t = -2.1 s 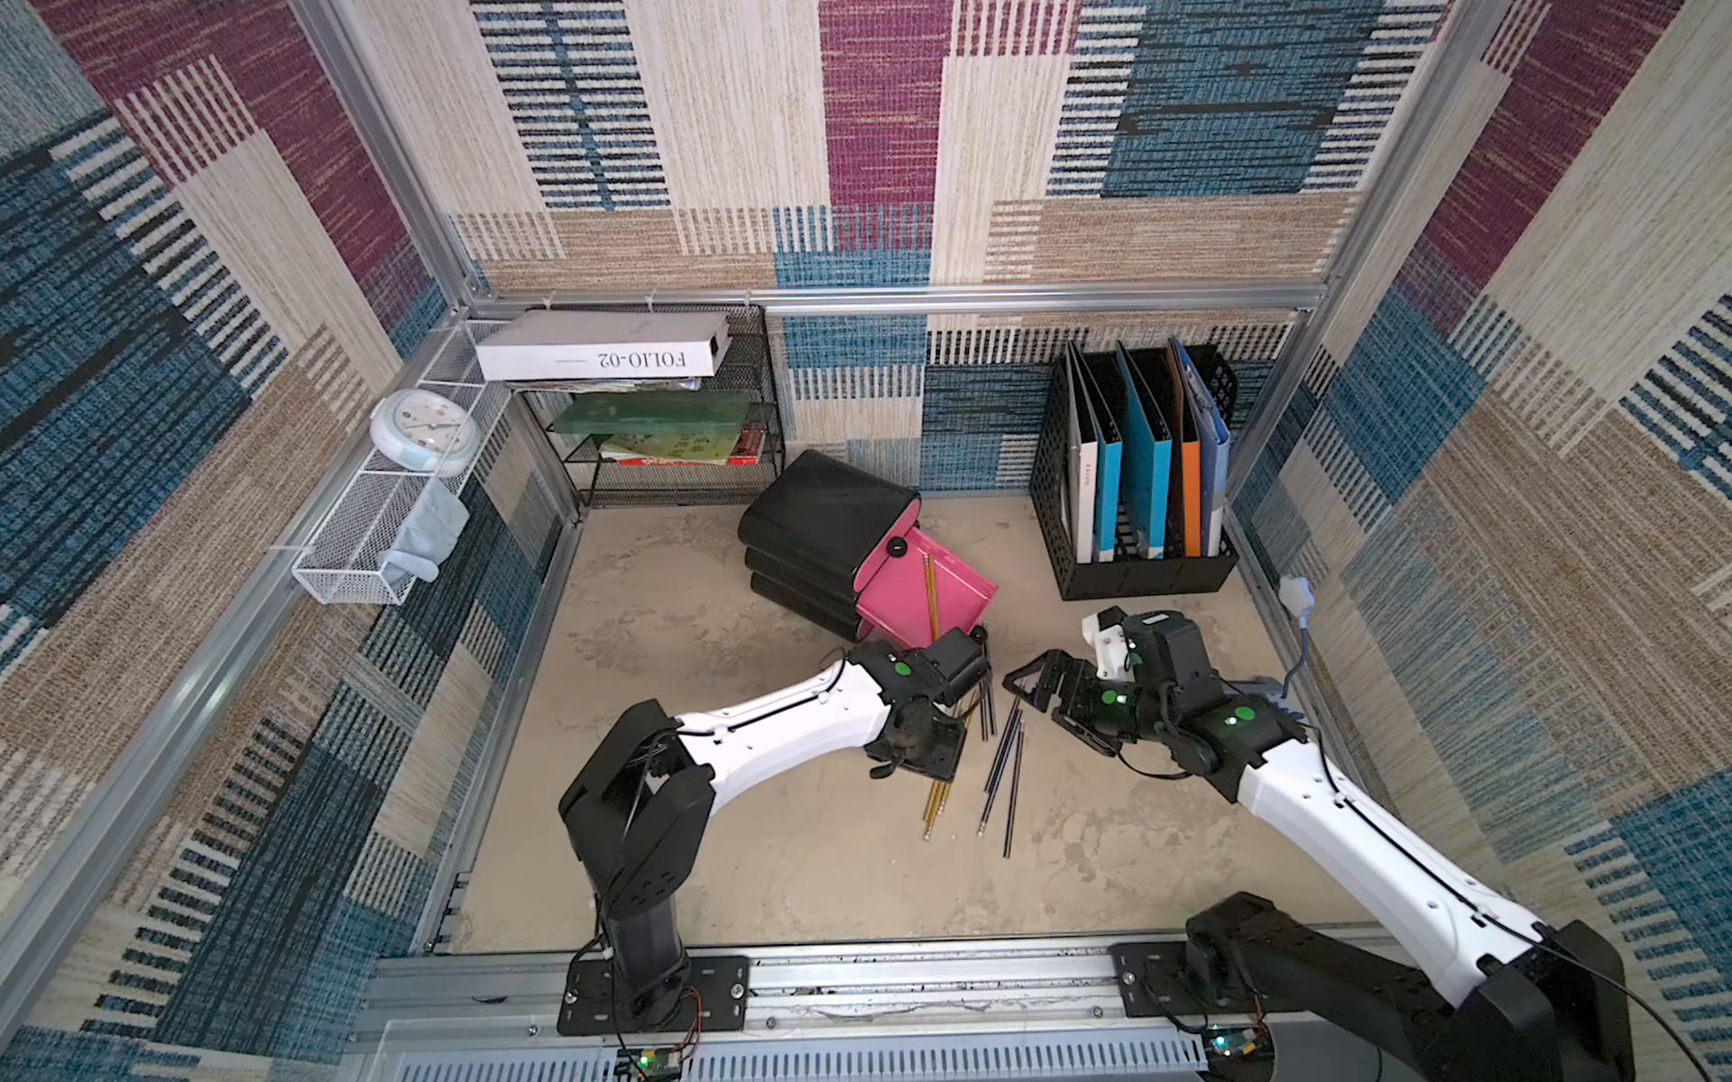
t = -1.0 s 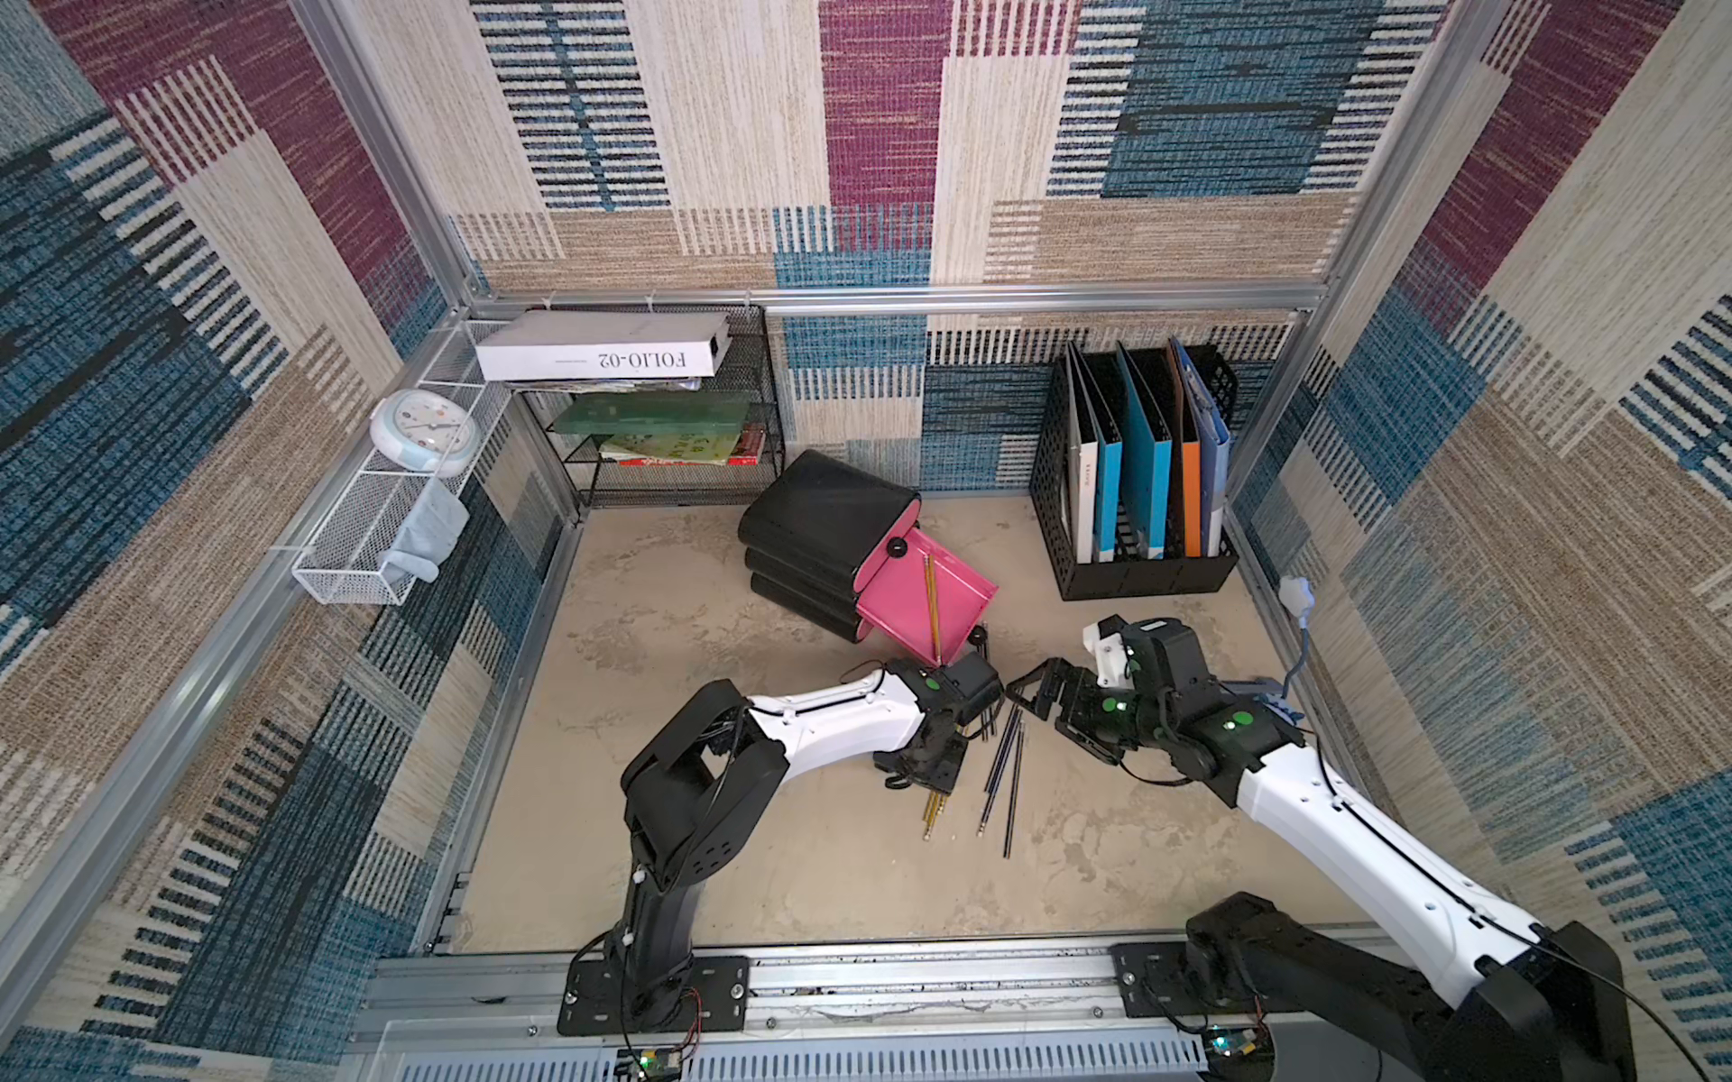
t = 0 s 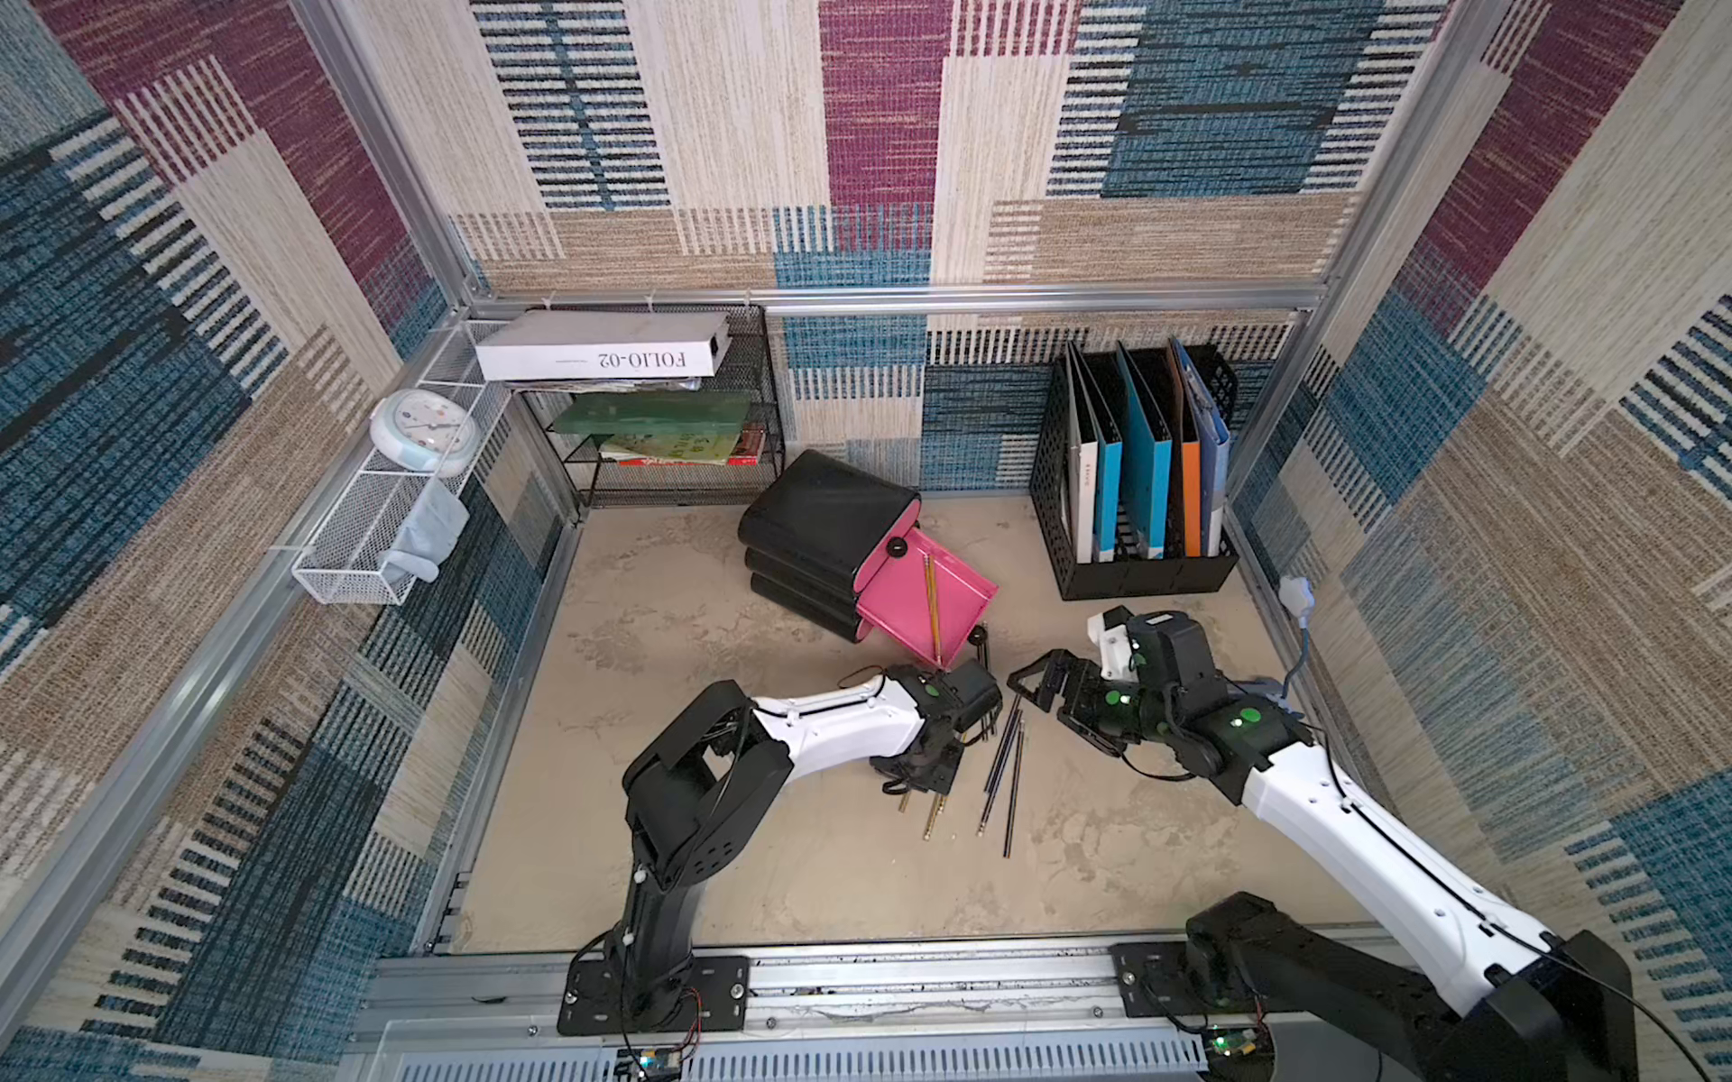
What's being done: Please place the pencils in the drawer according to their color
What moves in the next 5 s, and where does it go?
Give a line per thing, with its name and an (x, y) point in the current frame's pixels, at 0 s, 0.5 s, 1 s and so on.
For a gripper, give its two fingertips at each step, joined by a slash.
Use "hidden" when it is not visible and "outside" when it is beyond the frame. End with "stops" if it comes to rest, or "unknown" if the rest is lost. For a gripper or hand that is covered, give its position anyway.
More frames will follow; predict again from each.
yellow pencil: (928, 752) (918, 766) (909, 772) (931, 708) (940, 623) (933, 605) stops
robot's left gripper: (911, 779)/(915, 781) (907, 790)/(910, 791) (896, 796)/(899, 797) (936, 727)/(939, 727) (946, 644)/(949, 643) (932, 627)/(935, 627) (931, 618)/(934, 617) (921, 625)/(951, 615) (938, 620)/(968, 613) (932, 620)/(955, 617) (942, 617)/(943, 617)
robot's right gripper: (1010, 680)/(1057, 713) (1008, 670)/(1055, 704) (1007, 659)/(1051, 696) (1009, 640)/(1052, 679) (1009, 631)/(1050, 671) (1009, 626)/(1050, 667) (1010, 626)/(1050, 667) (1011, 629)/(1052, 670) stops

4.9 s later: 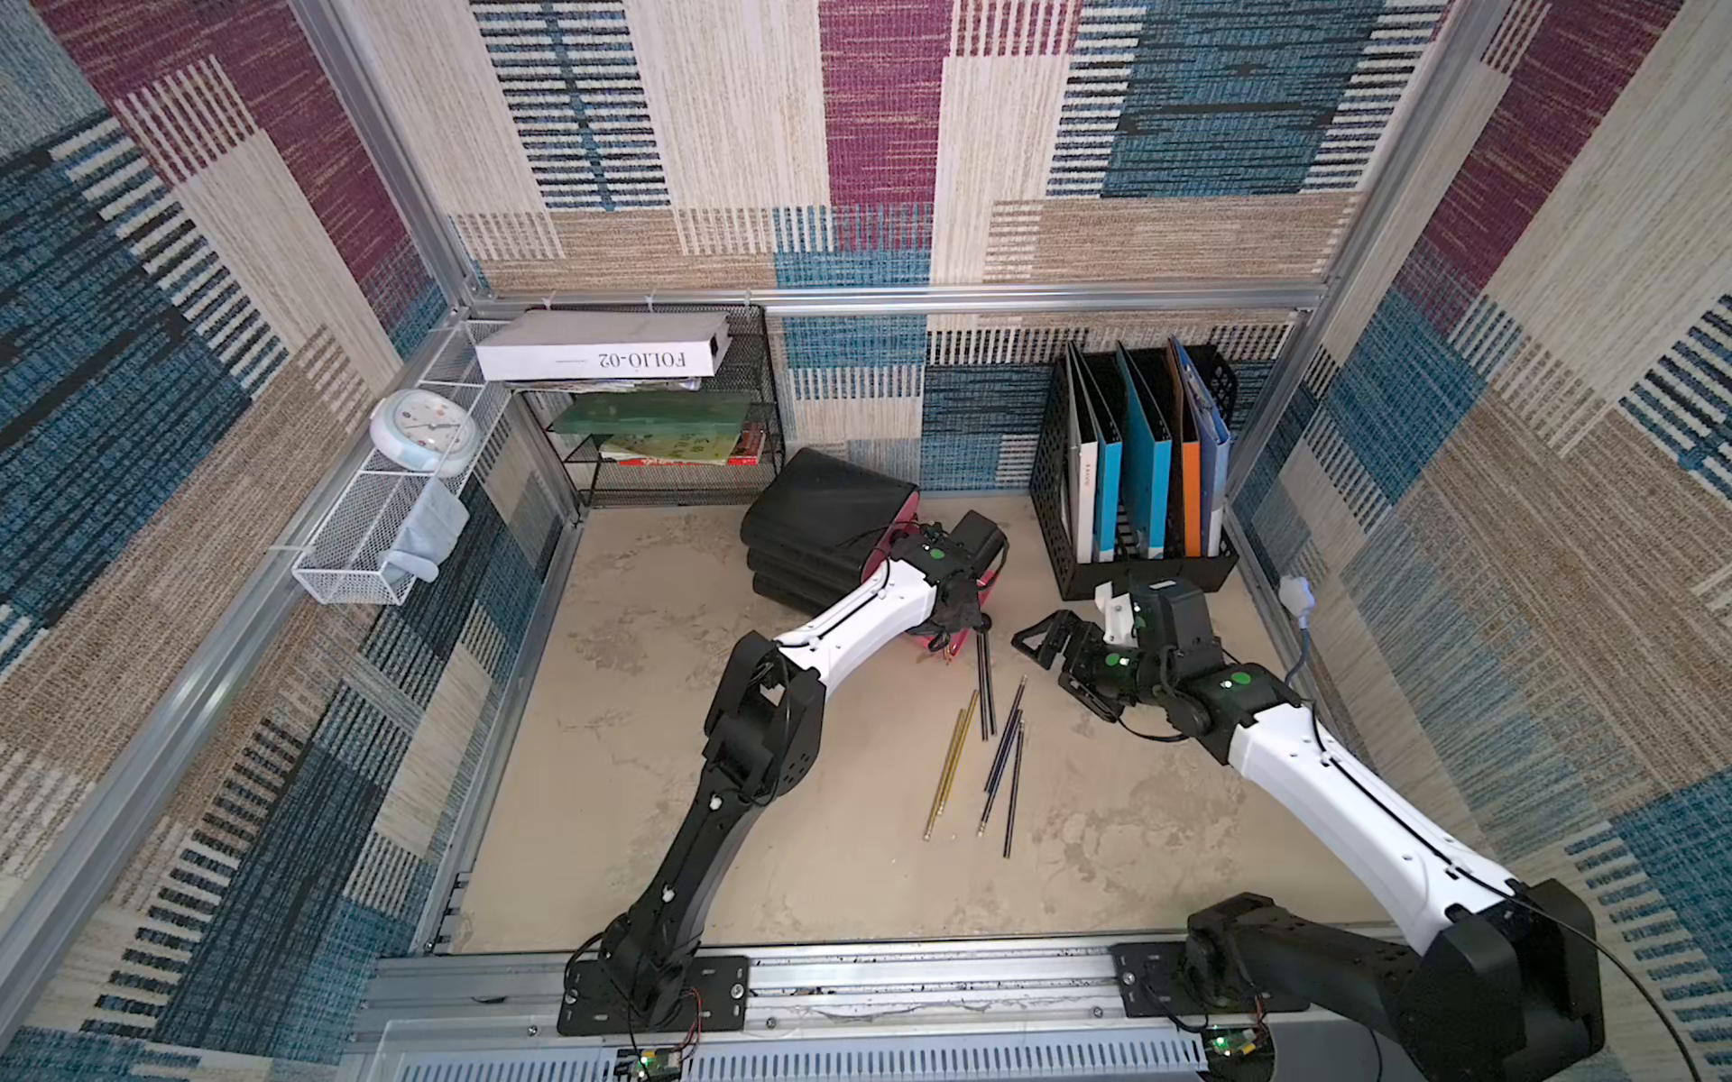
robot's left gripper: (942, 619)/(943, 618) (941, 606)/(944, 605) (929, 602)/(953, 596) (962, 601)/(995, 597) (954, 592)/(992, 590) (897, 687)/(934, 692) (902, 756)/(934, 767) (914, 801)/(944, 817) (908, 818)/(938, 834) (911, 819)/(931, 829) (911, 826)/(914, 828)
robot's right gripper: (1015, 639)/(1059, 678) (1015, 651)/(1059, 691) (1016, 657)/(1061, 697) (1021, 657)/(1065, 696) (1023, 673)/(1064, 713) (1026, 679)/(1068, 721) (1025, 632)/(1072, 677) (1030, 667)/(1077, 712) stops

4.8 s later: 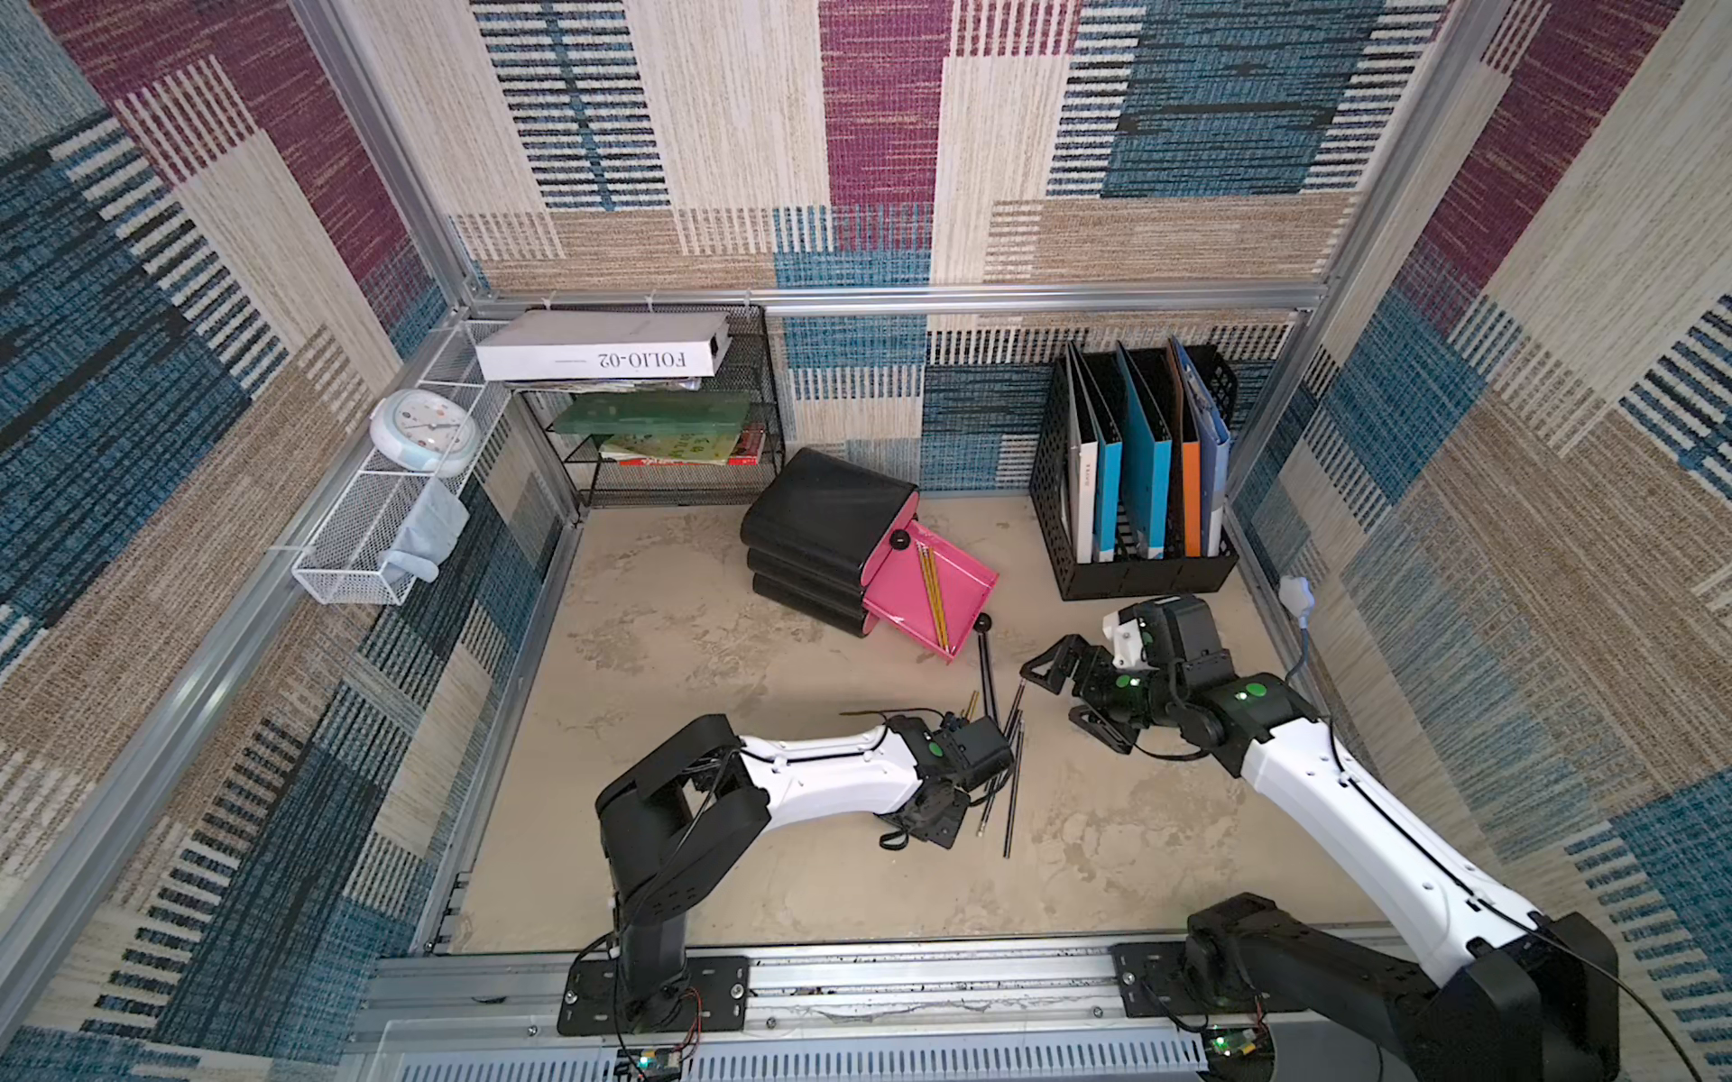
robot's left gripper: (912, 827)/(913, 827) (895, 832)/(898, 834) (916, 774)/(920, 775) (980, 668)/(984, 668) (977, 649)/(980, 648) (953, 636)/(956, 634) (941, 630)/(944, 629) (935, 629)/(961, 615) (972, 621)/(1004, 611) (944, 689)/(980, 692) (936, 778)/(969, 793)

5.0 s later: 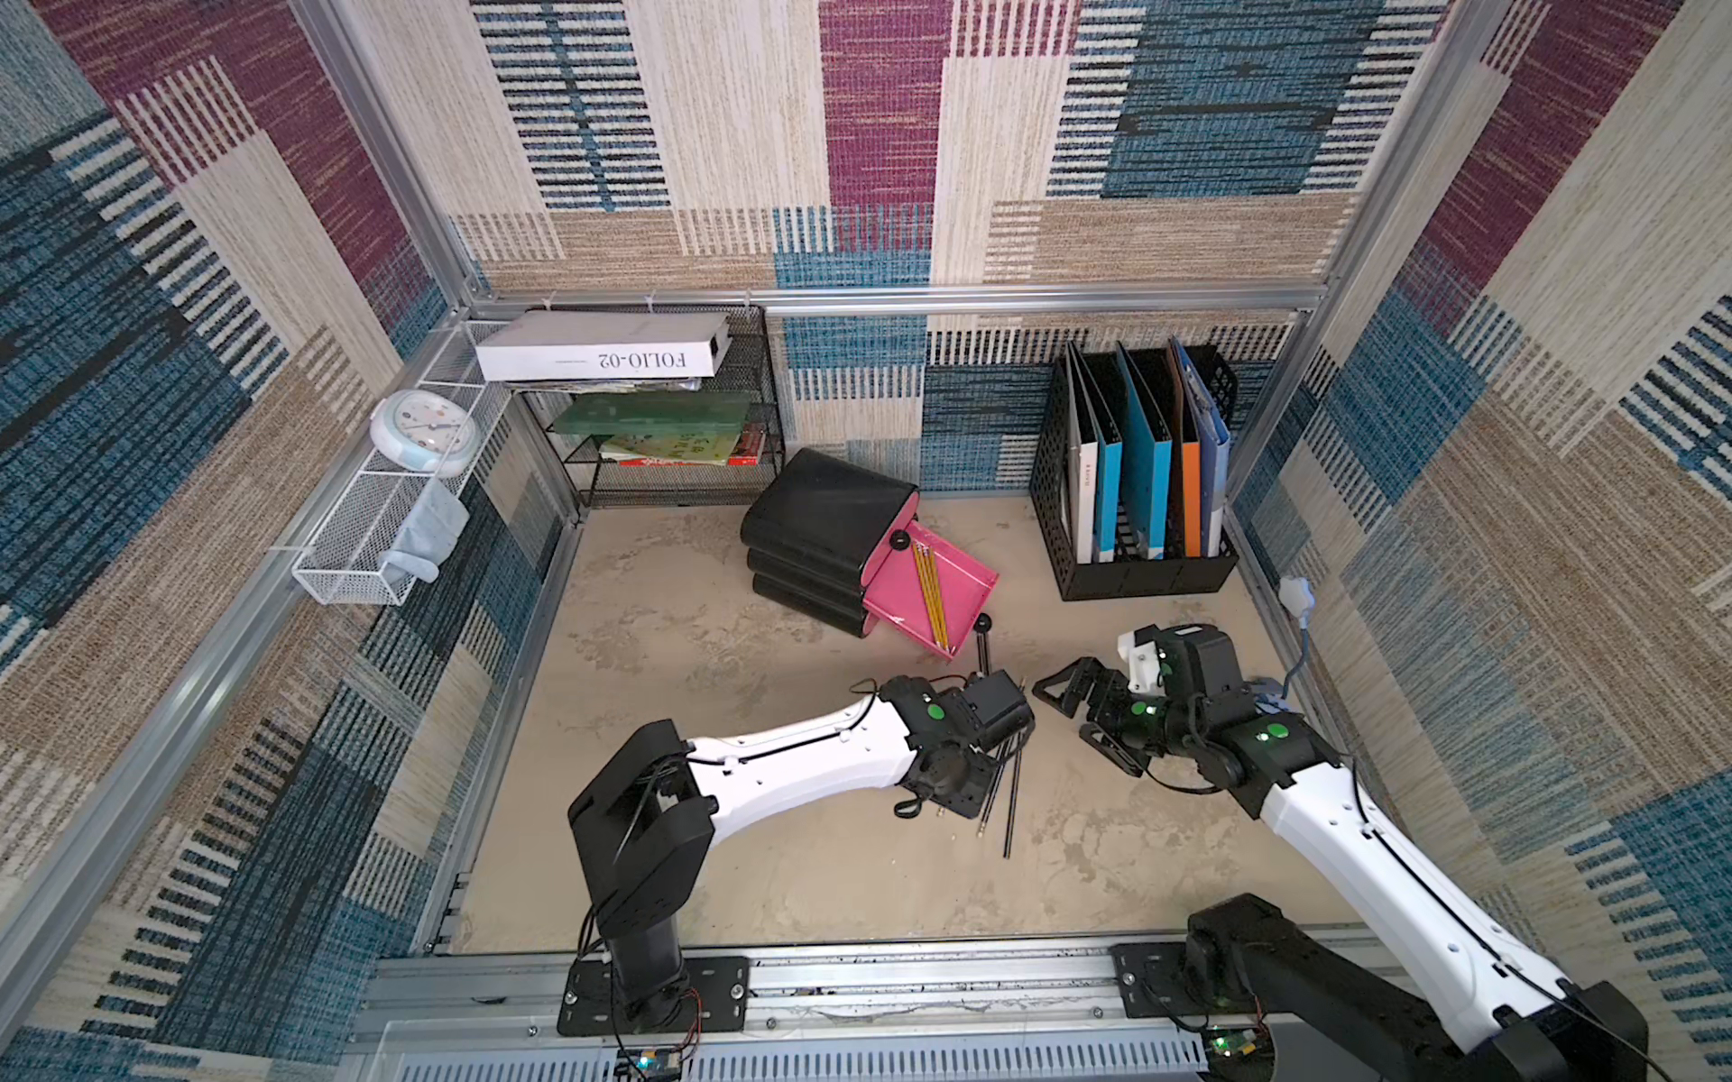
dark blue pencil: (999, 771) (999, 771) (999, 771) (1021, 778) (1039, 784) stops
dark blue pencil: (1004, 738) (1004, 738) (1004, 738) (1027, 744) (1045, 749) stops
dark blue pencil: (985, 687) (985, 687) (985, 687) (1030, 695) (1066, 701) stops
robot's left gripper: (936, 778)/(969, 793) (926, 799)/(957, 816) (928, 808)/(950, 821) (934, 816)/(942, 820) (920, 819)/(923, 821) (924, 794)/(927, 795) (964, 715)/(968, 715) (1004, 665)/(1007, 663) (978, 655)/(981, 654) (963, 642)/(965, 641) (947, 637)/(959, 630)

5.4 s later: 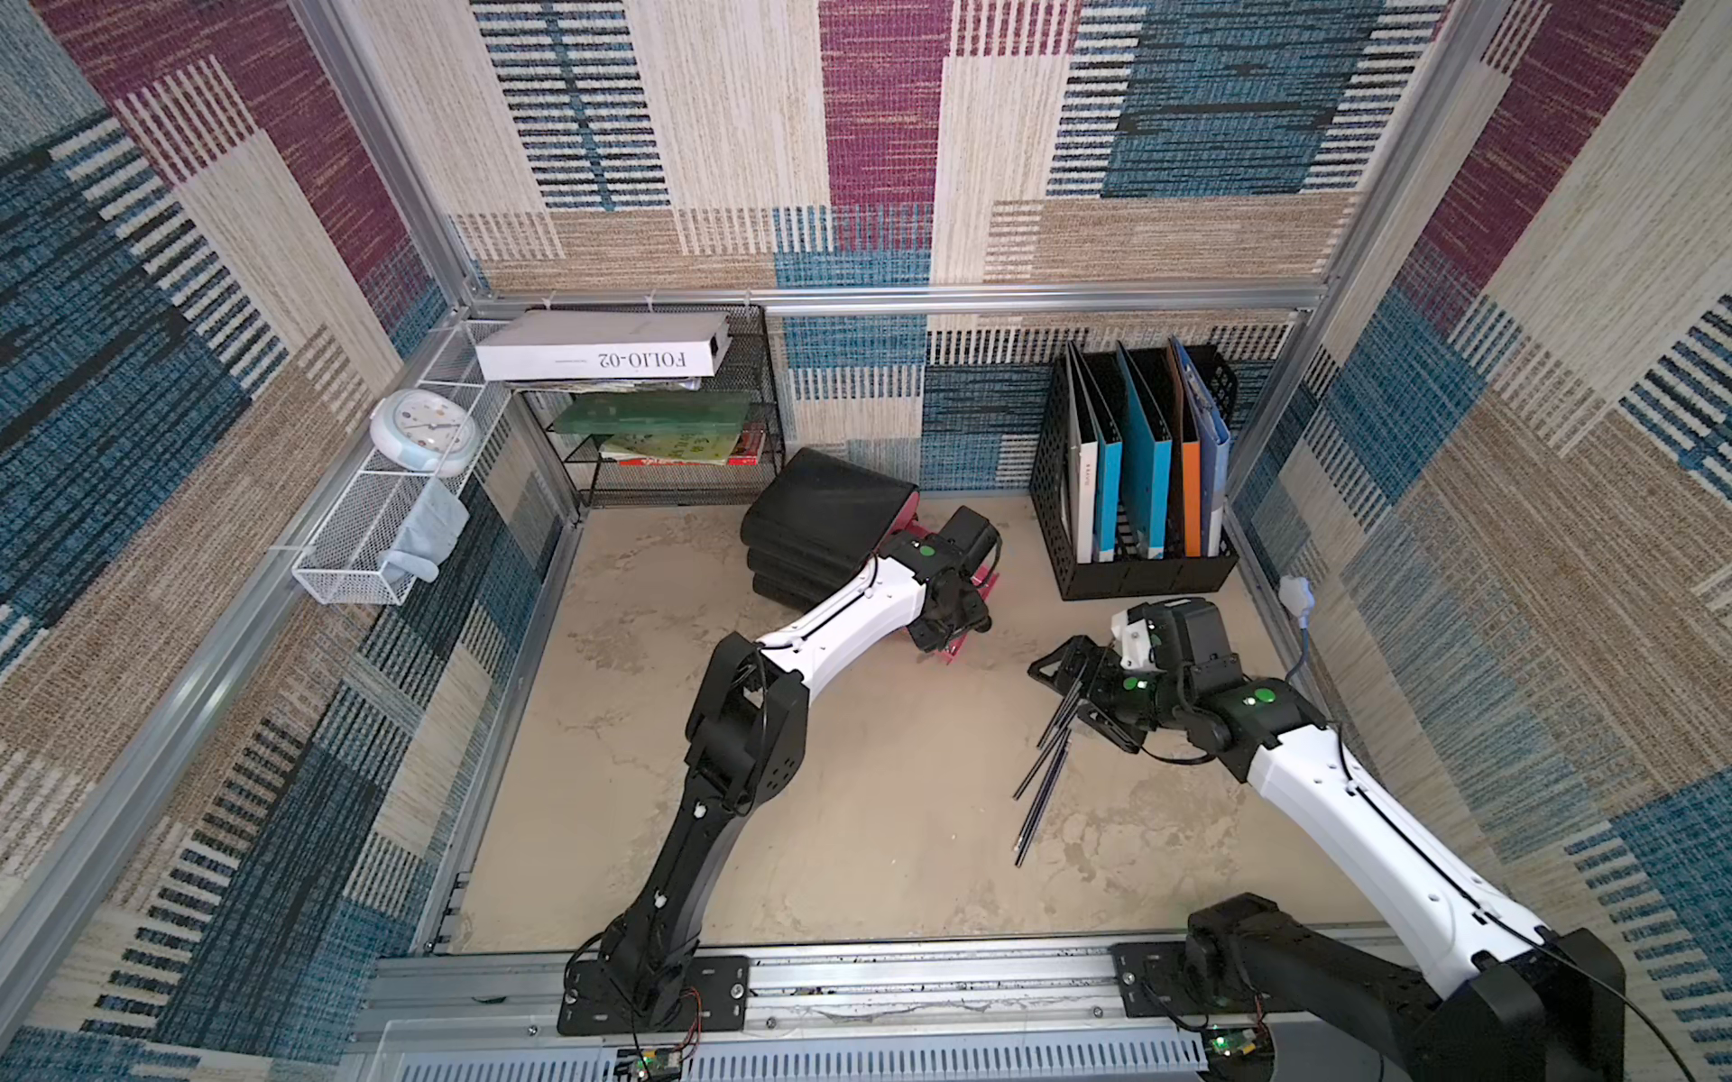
pink drawer with black knob: (931, 590) (931, 590) (931, 590) (931, 590) (931, 590) (931, 590) (923, 585) (905, 574) (887, 565) (885, 563) (872, 557)
yellow pencil: hidden (934, 601) (934, 601) (934, 601) (934, 601) (934, 601) (929, 595) (906, 584) (885, 573) (882, 571) hidden
yellow pencil: hidden (934, 598) (934, 598) (934, 598) (934, 598) (934, 598) (931, 593) (908, 581) (887, 570) (885, 568) hidden
yellow pencil: hidden hidden (926, 592) (926, 592) (926, 592) (926, 592) (923, 590) (900, 580) (879, 570) (877, 568) hidden
yellow pencil: hidden hidden (923, 595) (923, 595) (923, 595) (923, 595) (920, 593) (898, 583) (876, 573) (874, 571) hidden
robot's left gripper: (942, 637)/(969, 622) (973, 607)/(1008, 596) (855, 537)/(894, 527) (784, 508)/(821, 501) (773, 519)/(809, 513) (778, 524)/(812, 519) stops
robot's right gripper: (1031, 669)/(1078, 711) (1029, 671)/(1075, 713) (1008, 625)/(1046, 667) (983, 605)/(1023, 641) (969, 598)/(1004, 632) (961, 603)/(991, 640) (947, 588)/(973, 627) (916, 552)/(939, 590) (911, 556)/(937, 595) (932, 592)/(935, 598) (908, 584)/(910, 587)

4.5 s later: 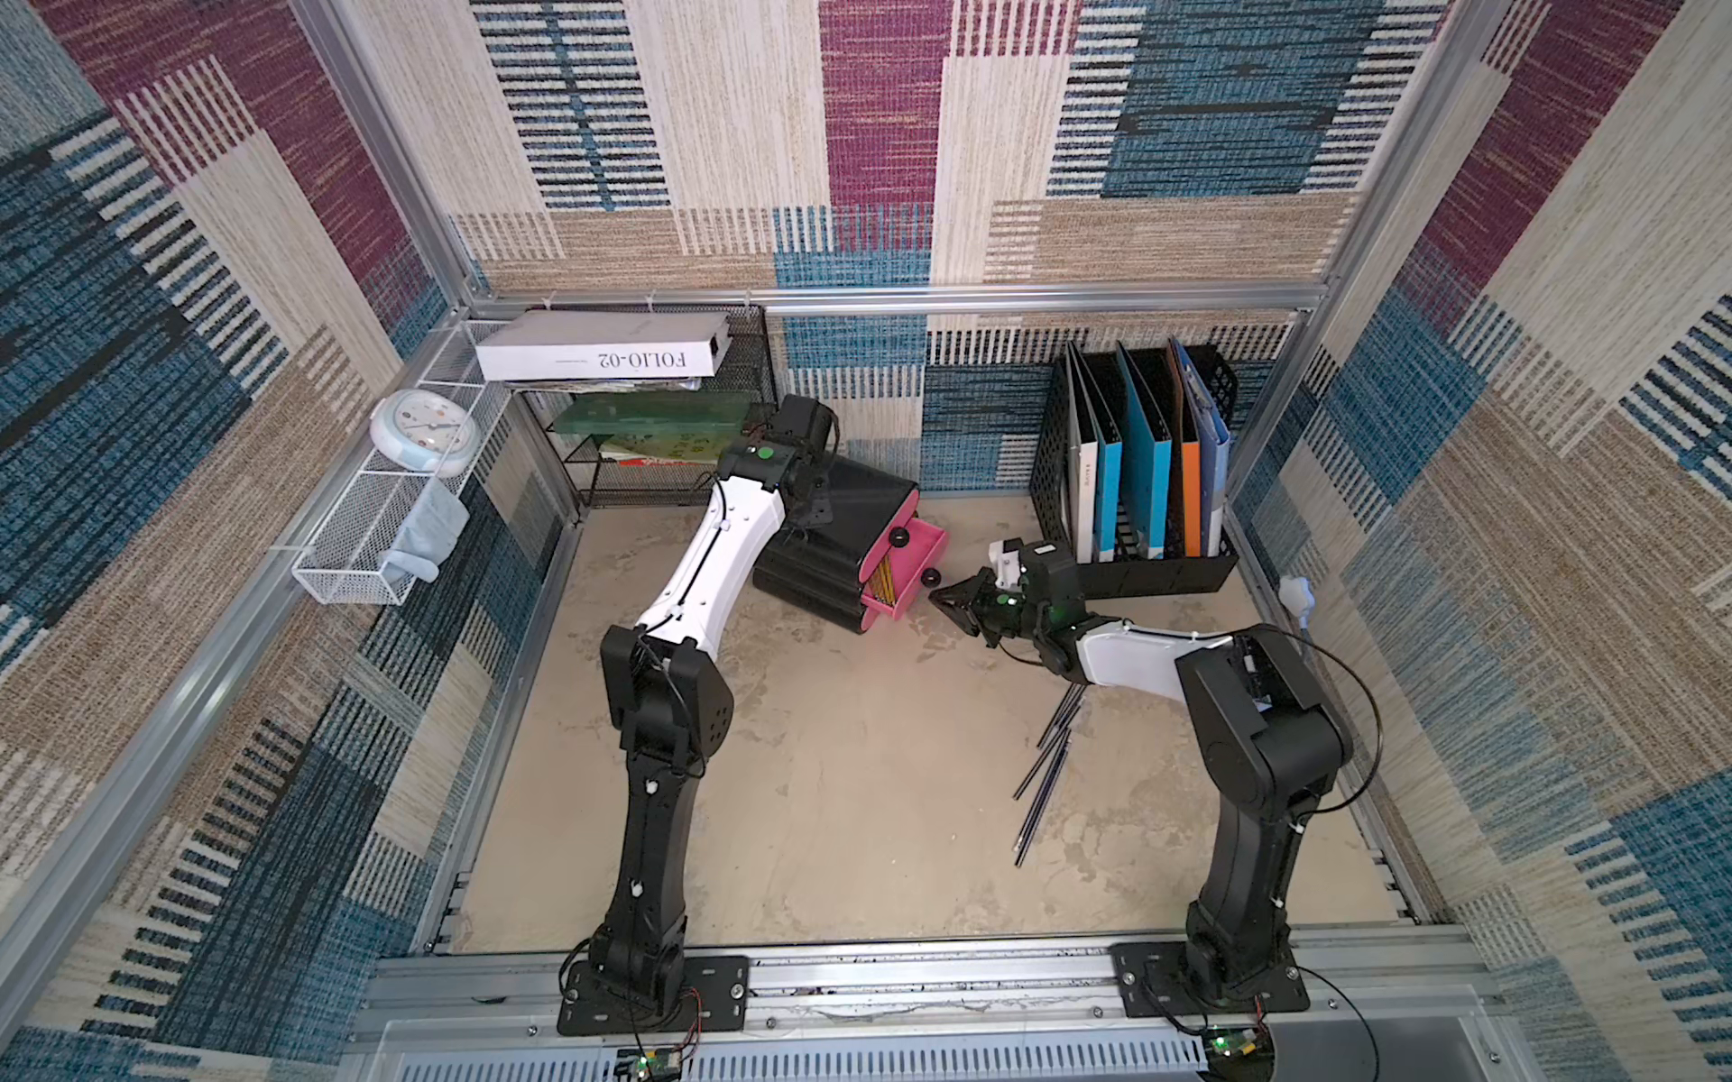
pink drawer with black knob: (885, 563) (871, 557) (858, 551) stops
robot's left gripper: (788, 522)/(811, 519) (790, 523)/(810, 521) (794, 521)/(812, 520) (799, 530)/(815, 528) (803, 535)/(817, 533) (821, 542)/(832, 541) stops
robot's right gripper: (931, 592)/(934, 596) (905, 583)/(906, 586) (873, 575)/(875, 579) (837, 588)/(839, 591) (859, 597)/(878, 628) (879, 601)/(895, 632) (878, 591)/(890, 621) (875, 584)/(883, 610) (874, 578)/(881, 603) (875, 585)/(879, 598) (887, 594)/(891, 608)

